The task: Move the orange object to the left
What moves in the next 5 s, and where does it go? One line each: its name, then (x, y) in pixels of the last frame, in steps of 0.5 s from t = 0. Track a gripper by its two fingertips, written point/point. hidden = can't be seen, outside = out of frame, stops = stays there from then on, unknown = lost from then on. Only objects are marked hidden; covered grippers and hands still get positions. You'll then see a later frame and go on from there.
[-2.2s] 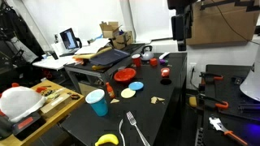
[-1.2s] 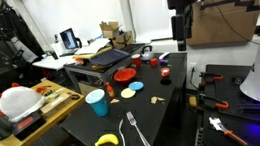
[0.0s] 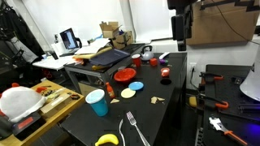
gripper: (186, 39)/(181, 50) (185, 38)/(180, 49) (179, 33)/(173, 43) (169, 32)/(164, 40) (164, 34)/(158, 40) (161, 34)/(155, 41) (159, 33)/(153, 40) (159, 34)/(153, 40) (161, 37)/(154, 43) (163, 41)/(155, 46) (161, 43)/(153, 48)

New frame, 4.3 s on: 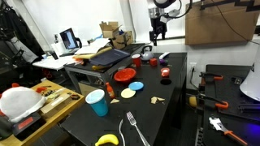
gripper: (163, 40)/(156, 45) (161, 42)/(154, 47) (161, 44)/(153, 49) (161, 44)/(153, 49) (160, 46)/(151, 50) (160, 50)/(151, 53) (160, 54)/(151, 57) (159, 55)/(151, 59) stops

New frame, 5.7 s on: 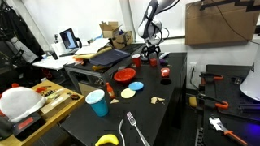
orange cube: (154, 62) (153, 62) (153, 62) (153, 62) (154, 60) (153, 60) (153, 60) (153, 61) (154, 63) (154, 65) (153, 68)
gripper: (158, 57)/(149, 60) (157, 59)/(150, 62) (156, 60)/(151, 62) (156, 60)/(152, 61) (156, 58)/(152, 60) (155, 57)/(151, 60) (154, 57)/(151, 60) (154, 57)/(151, 61) (155, 60)/(152, 64) (155, 62)/(153, 66) (154, 65)/(152, 69)

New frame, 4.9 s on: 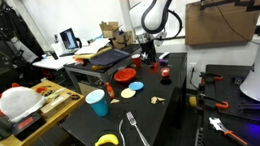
orange cube: (154, 67) (151, 71) (149, 77) (145, 77) stops
gripper: (154, 64)/(152, 68) (152, 67)/(150, 71) (151, 59)/(148, 64) (166, 45)/(159, 49) (167, 45)/(161, 48) (155, 52)/(152, 53) (150, 56)/(144, 59) (151, 62)/(146, 67) (149, 66)/(147, 71) (148, 68)/(145, 72) (146, 71)/(144, 76)

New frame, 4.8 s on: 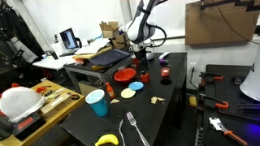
orange cube: (145, 77) (145, 77) (145, 76) (145, 76) (145, 76) (145, 77) (145, 77) (142, 74) (135, 73) (132, 82) (138, 93)
gripper: (147, 70)/(145, 75) (146, 73)/(144, 78) (146, 76)/(145, 79) (146, 76)/(145, 79) (146, 76)/(145, 79) (146, 76)/(144, 80) (145, 79)/(143, 82) (143, 73)/(142, 76) (134, 71)/(134, 74) (128, 82)/(131, 86) (136, 94)/(139, 98)

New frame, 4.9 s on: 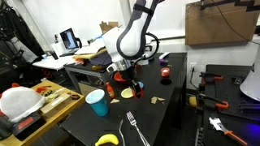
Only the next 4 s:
orange cube: (138, 92) (139, 95) (140, 97) stops
gripper: (135, 93)/(138, 96) (138, 99)/(144, 104) (133, 95)/(141, 100) (128, 83)/(134, 89) (129, 69)/(132, 74) (132, 57)/(130, 62) (131, 50)/(128, 55) (129, 43)/(124, 48) (128, 38)/(123, 42)

